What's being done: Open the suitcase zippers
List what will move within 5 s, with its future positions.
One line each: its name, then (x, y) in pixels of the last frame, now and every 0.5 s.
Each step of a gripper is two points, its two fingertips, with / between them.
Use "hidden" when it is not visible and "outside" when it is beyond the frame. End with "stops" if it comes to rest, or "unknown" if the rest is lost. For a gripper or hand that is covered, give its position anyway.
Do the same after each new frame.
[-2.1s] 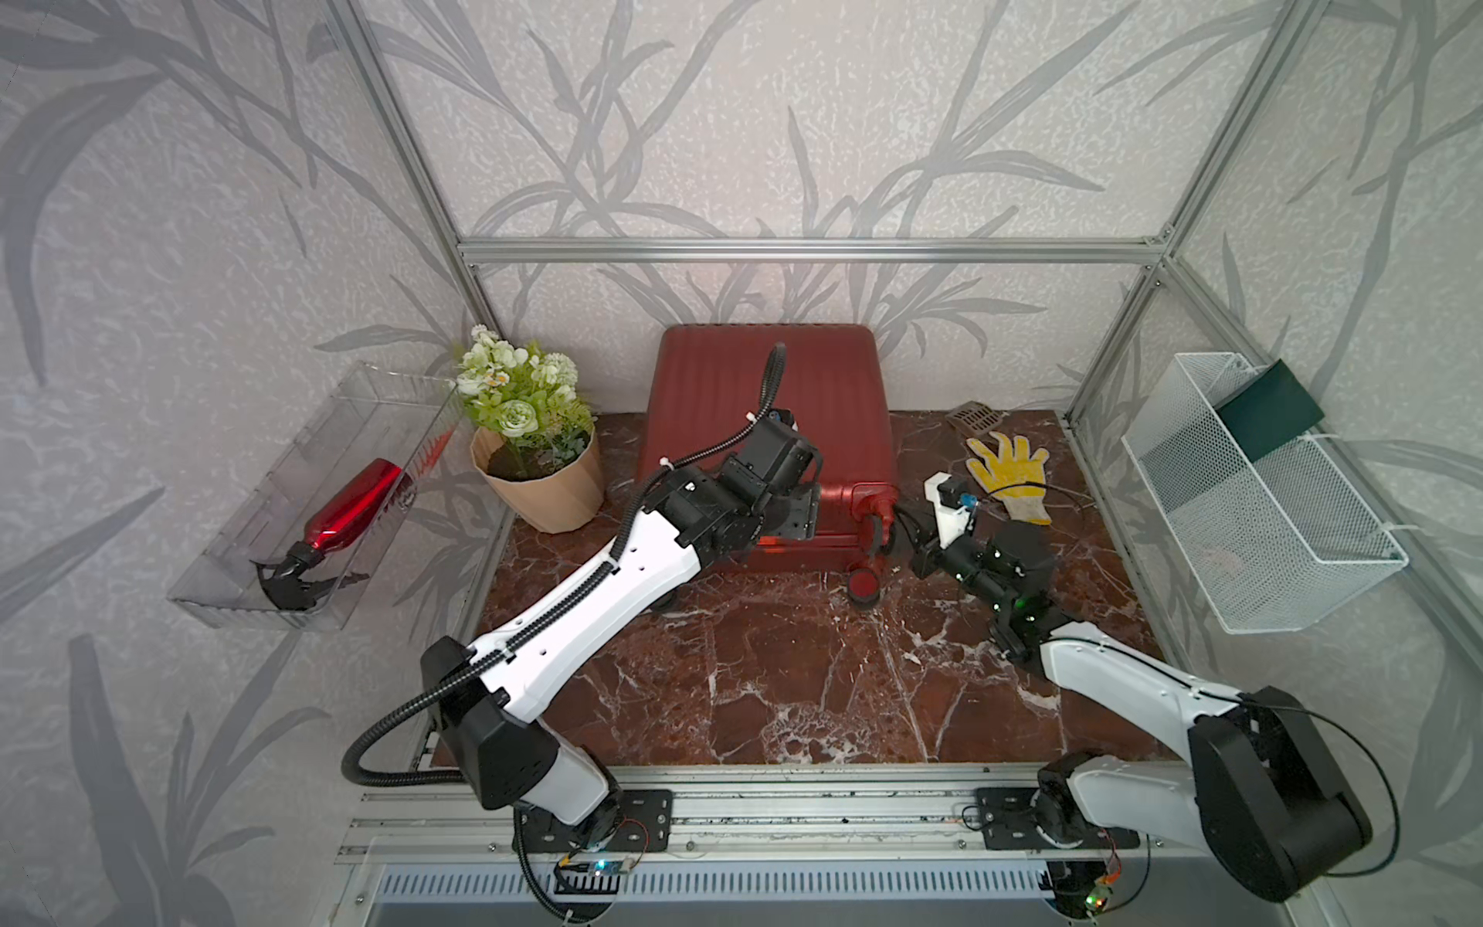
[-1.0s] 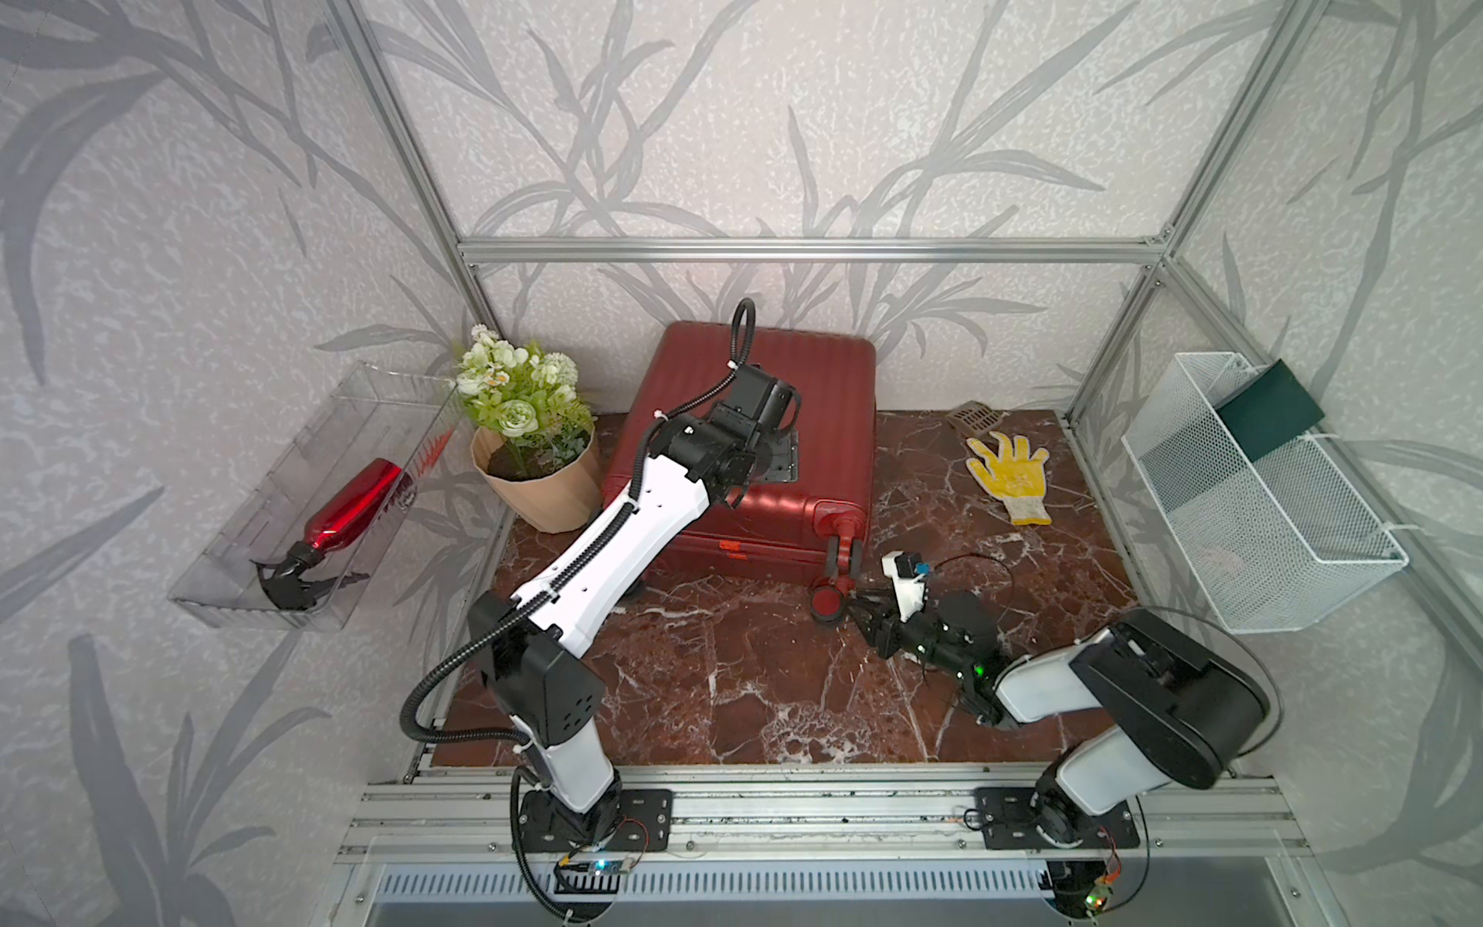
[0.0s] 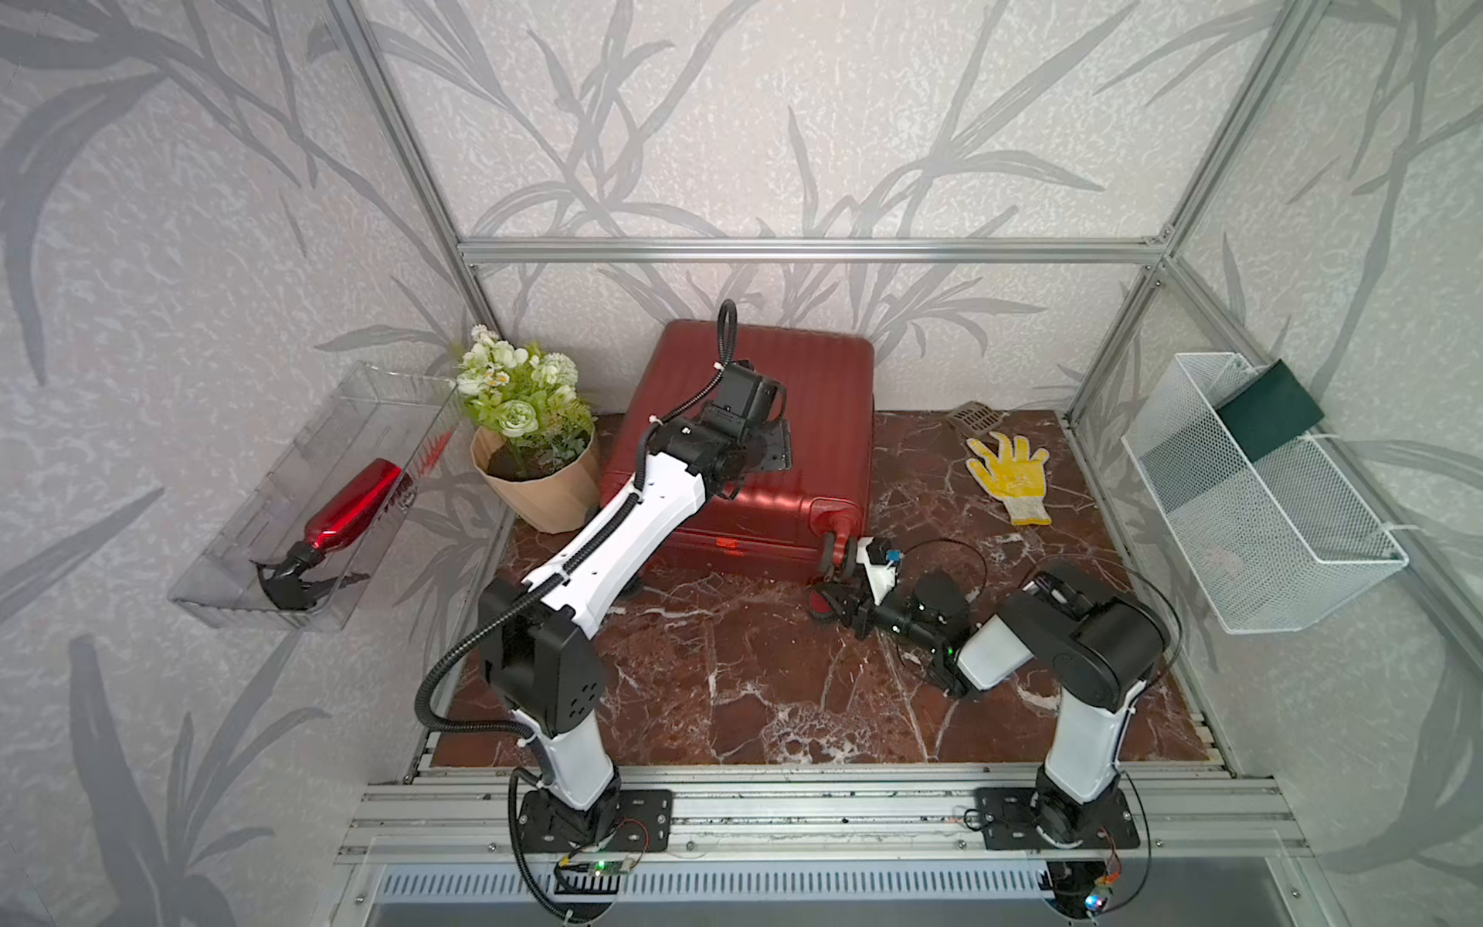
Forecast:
left gripper: (783, 457)/(767, 470) (783, 457)/(767, 470) (782, 457)/(766, 471) (799, 475)/(782, 489) (843, 517)/(825, 528) (887, 559)/(869, 568) (890, 561)/(871, 570) (890, 565)/(871, 575) (881, 572)/(862, 582) (862, 582)/(843, 591) (825, 614)/(806, 626)
right gripper: (811, 616)/(820, 584) (813, 600)/(822, 565) (817, 578)/(828, 563) (826, 578)/(835, 565) (841, 581)/(850, 570) (855, 584)/(864, 575) (857, 584)/(867, 575) (867, 584)/(876, 575) (878, 579)/(887, 570) (874, 577)/(883, 570) (871, 559)/(878, 552)

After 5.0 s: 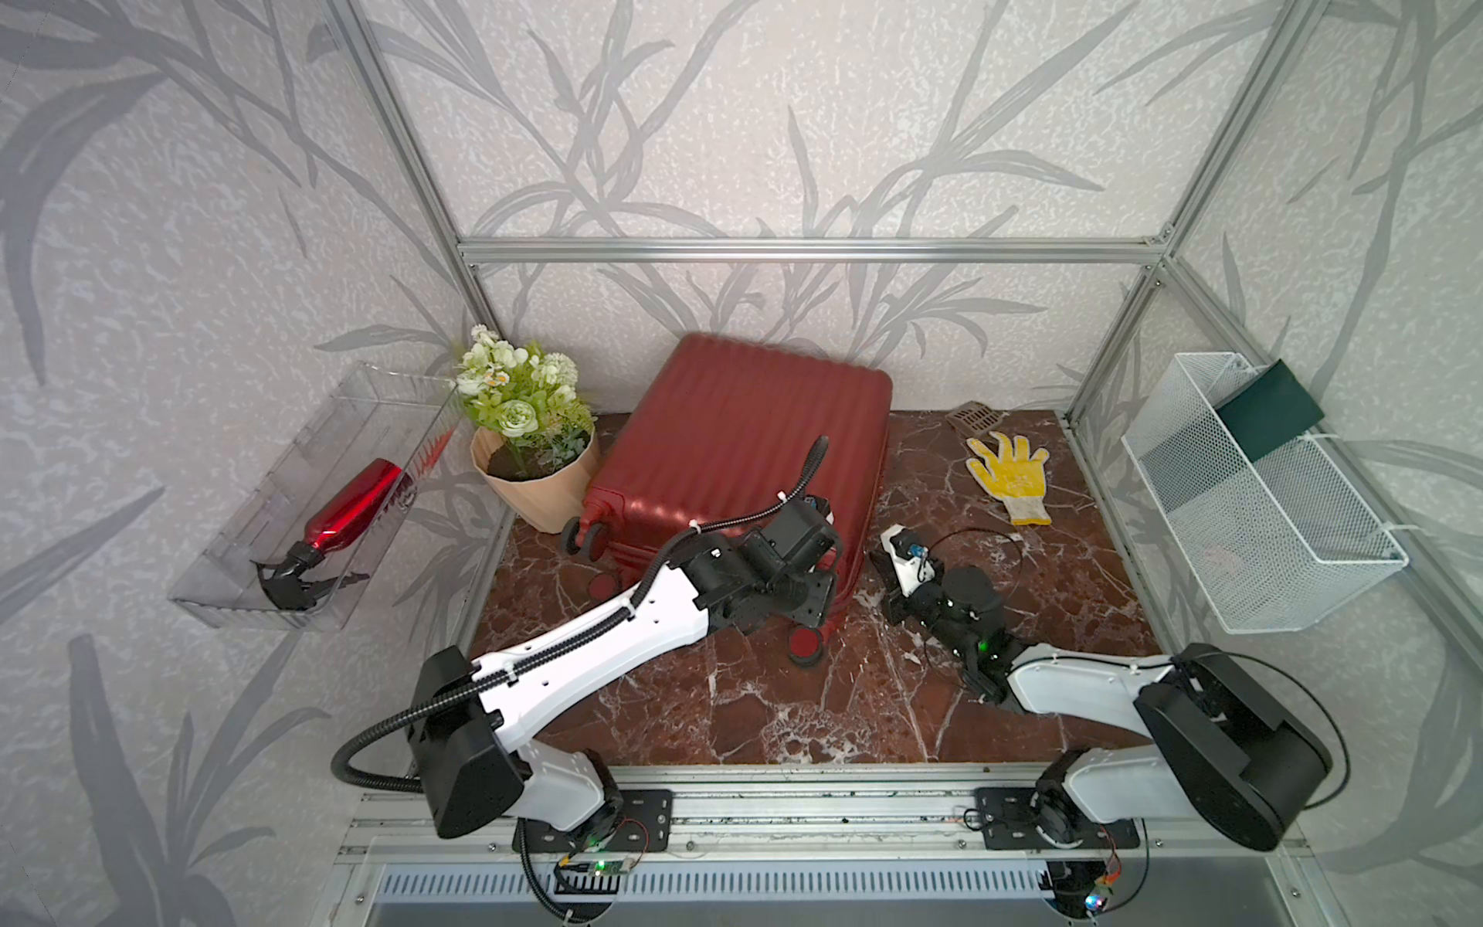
red hard-shell suitcase: (741, 477) (744, 503) (765, 510) (803, 502) (852, 485) (880, 475) (879, 475) (876, 475) (873, 478) (858, 480) (850, 482)
left gripper: (825, 614)/(806, 626) (790, 658)/(767, 679) (764, 670)/(739, 692) (752, 631)/(731, 651) (750, 558)/(736, 575) (754, 520)/(744, 534) (767, 533)/(757, 547) (774, 538)/(765, 552) (759, 533)/(749, 549) (741, 530)/(731, 546) (726, 528)/(717, 545)
right gripper: (871, 559)/(878, 552) (901, 510)/(908, 503) (939, 520)/(946, 513) (945, 552)/(953, 545) (929, 600)/(938, 593) (919, 627)/(929, 621) (918, 626)/(927, 619) (915, 626)/(925, 619) (919, 634)/(928, 627) (927, 624)/(936, 617) (944, 585)/(951, 578)

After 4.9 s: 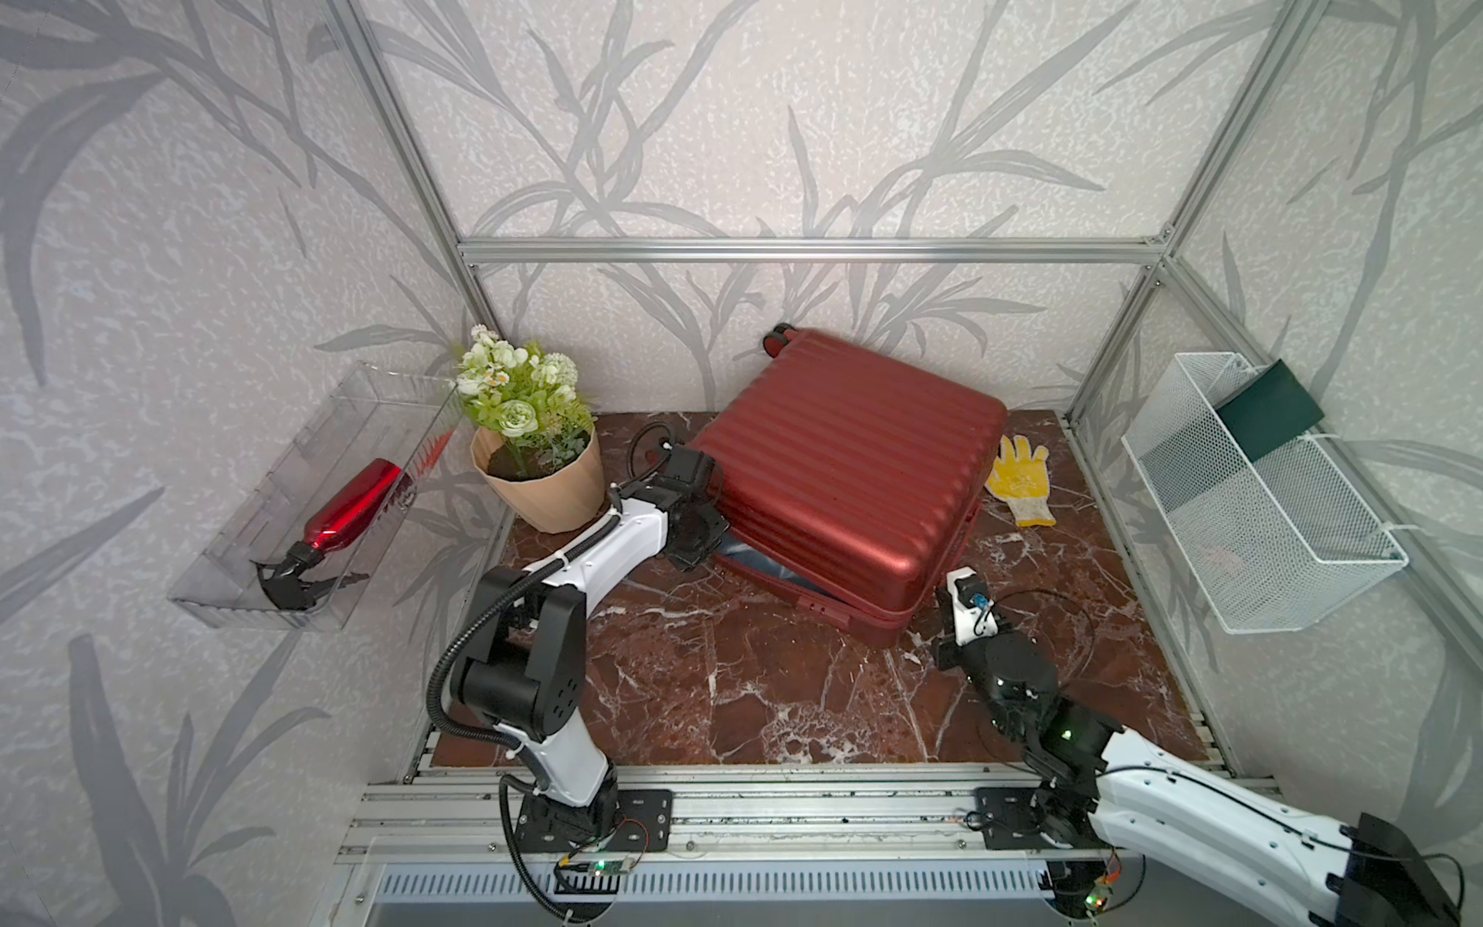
red hard-shell suitcase: (850, 482) (845, 486) (832, 495) (819, 504) (812, 509) (813, 511) (815, 514) (816, 514) (806, 503) (799, 496) (791, 491)
left gripper: (728, 528)/(718, 545) (715, 529)/(705, 545) (694, 530)/(685, 546) (679, 529)/(671, 546) (676, 530)/(670, 547) (699, 564)/(693, 582) (736, 619)/(728, 638) (746, 621)/(737, 642) (709, 605)/(700, 623) (690, 593)/(681, 612) (690, 593)/(681, 612)
right gripper: (938, 598)/(945, 591) (961, 547)/(968, 540) (978, 517)/(985, 510) (979, 519)/(986, 512) (971, 545)/(978, 538) (970, 560)/(977, 553) (973, 566)/(980, 560) (971, 570)/(978, 563) (966, 568)/(973, 561) (962, 549)/(969, 542) (955, 536)/(962, 529)

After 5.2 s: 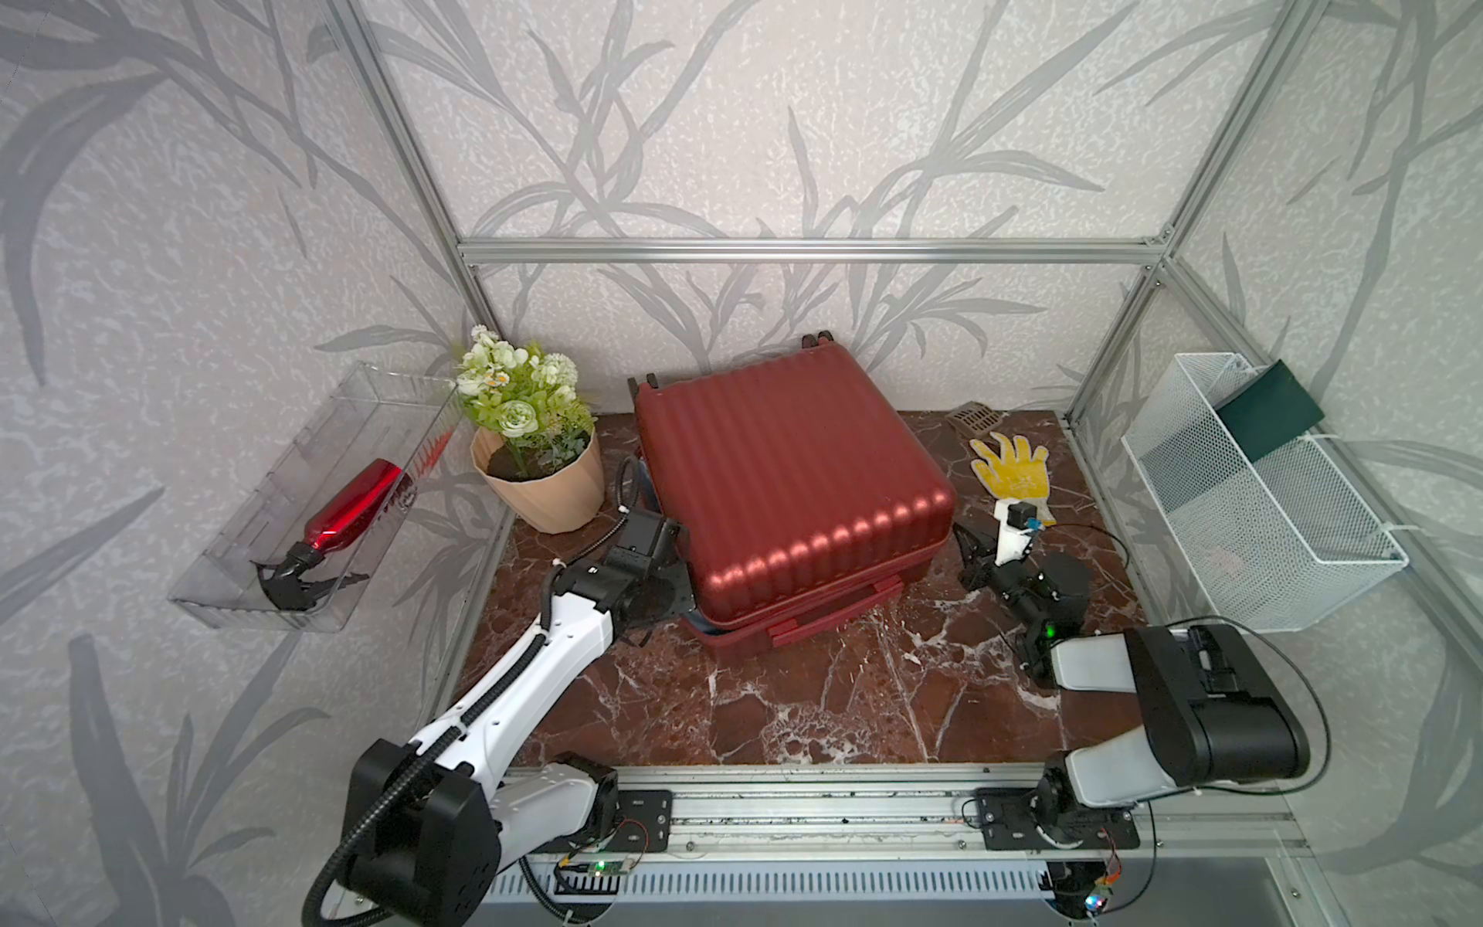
red hard-shell suitcase: (788, 489) (781, 487) (771, 487) (766, 494) (804, 484) (837, 475) stops
left gripper: (690, 593)/(681, 612) (690, 593)/(681, 612) (690, 593)/(681, 612) (689, 603)/(679, 621) (794, 602)/(786, 622) (807, 549)/(799, 569) (699, 469)/(690, 488) (688, 454)/(679, 472) (687, 445)/(677, 461) stops
right gripper: (952, 531)/(959, 524) (945, 514)/(952, 508) (937, 493)/(944, 484) (953, 435)/(967, 428) (964, 481)/(976, 473) (968, 538)/(977, 528) (964, 559)/(974, 547) (958, 564)/(967, 553) (956, 568)/(965, 557) (953, 574)/(963, 563) (947, 581)/(956, 571)

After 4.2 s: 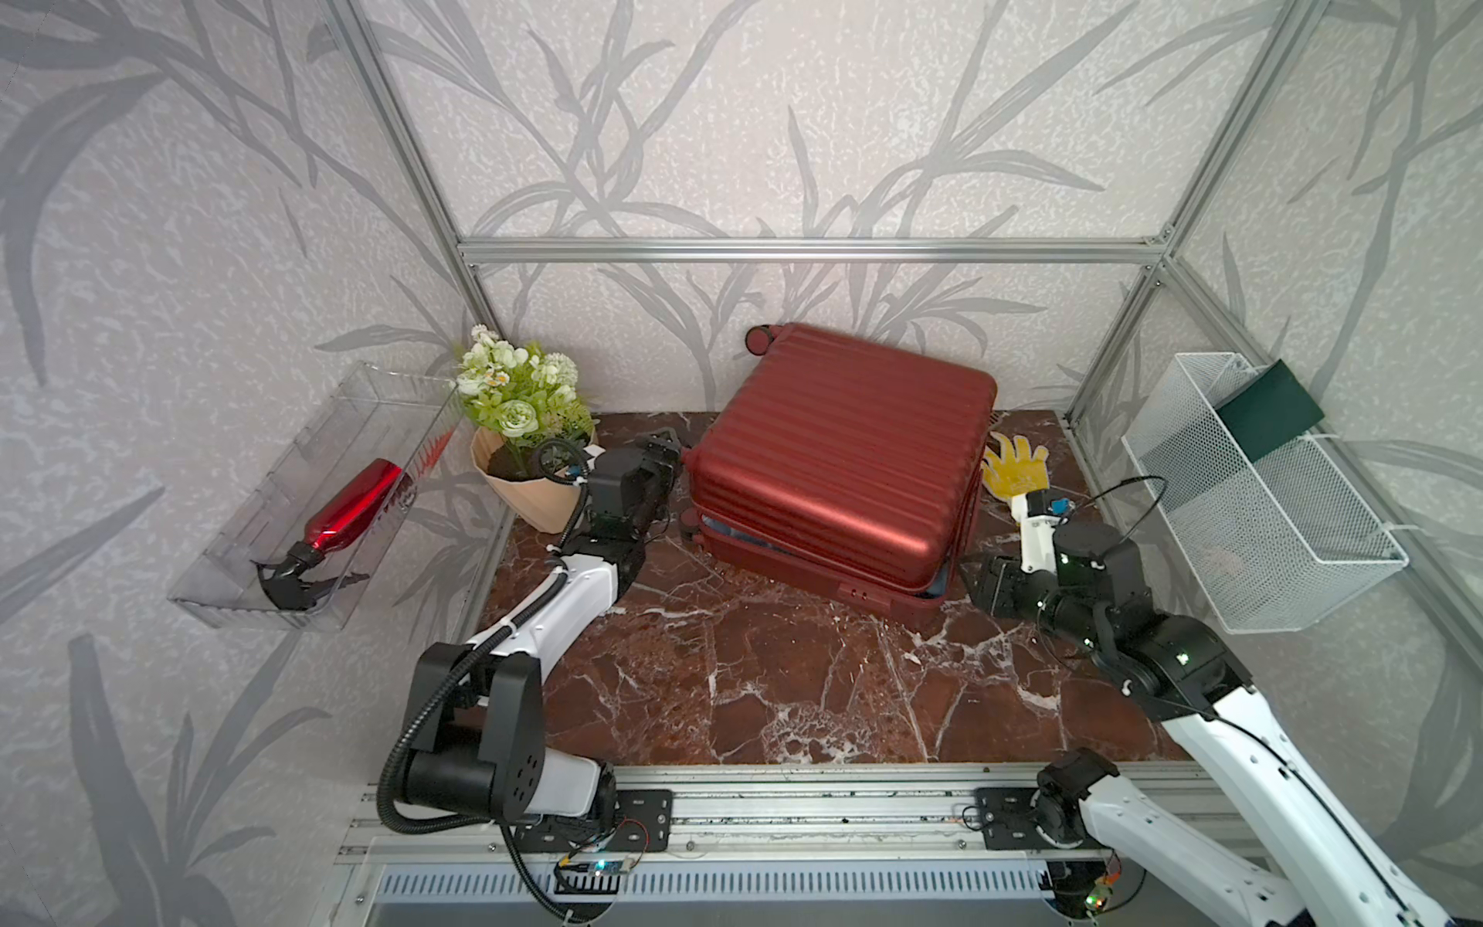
red hard-shell suitcase: (841, 473) (840, 474) (838, 476) (837, 477) (837, 476) (837, 475) (842, 457) (855, 420) stops
left gripper: (686, 445)/(677, 461) (688, 440)/(679, 457) (691, 436)/(681, 452) (693, 431)/(684, 447) (696, 408)/(687, 424) (699, 385)/(690, 401) (653, 326)/(678, 359) (731, 370)/(745, 396) (768, 494)/(772, 519) (782, 563)/(780, 589) (788, 584)/(785, 610)
right gripper: (957, 570)/(966, 559) (951, 577)/(960, 566) (945, 584)/(954, 574) (938, 591)/(948, 582) (857, 565)/(868, 553) (776, 538)/(788, 525) (756, 411)/(770, 399) (830, 349)/(844, 335) (860, 345)/(874, 330) (868, 346)/(882, 330) (877, 341)/(891, 325)

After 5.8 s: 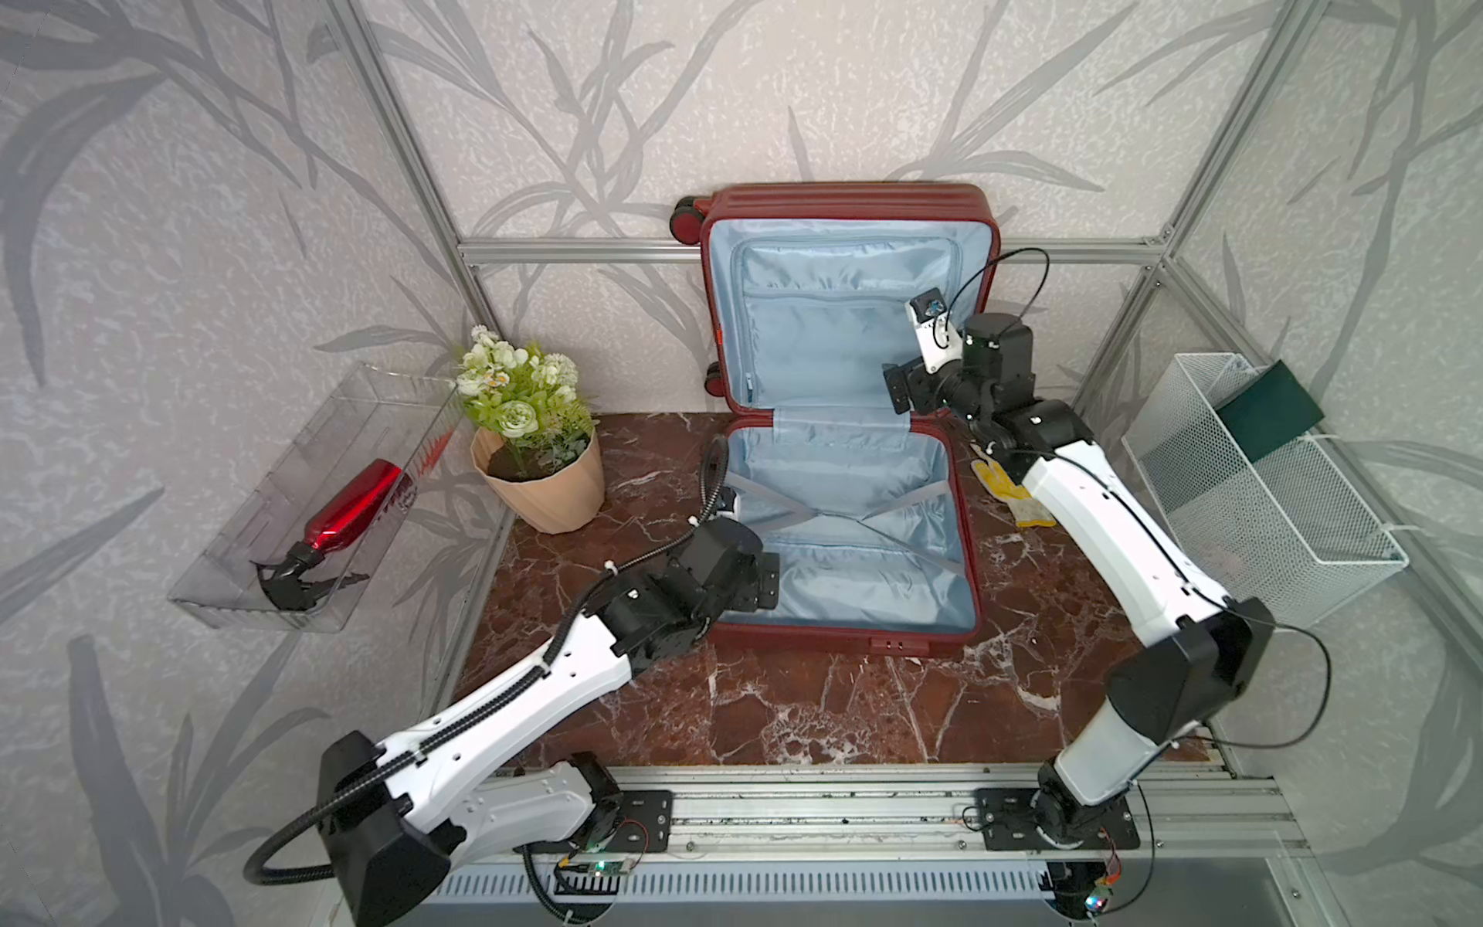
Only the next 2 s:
left gripper: (776, 570)/(772, 605) (660, 517)/(663, 545) (636, 555)/(639, 582) (649, 556)/(651, 582) (649, 556)/(651, 582)
right gripper: (894, 406)/(887, 368) (978, 538)/(978, 510) (987, 593)/(989, 562) (975, 579)/(976, 548) (959, 579)/(962, 554)

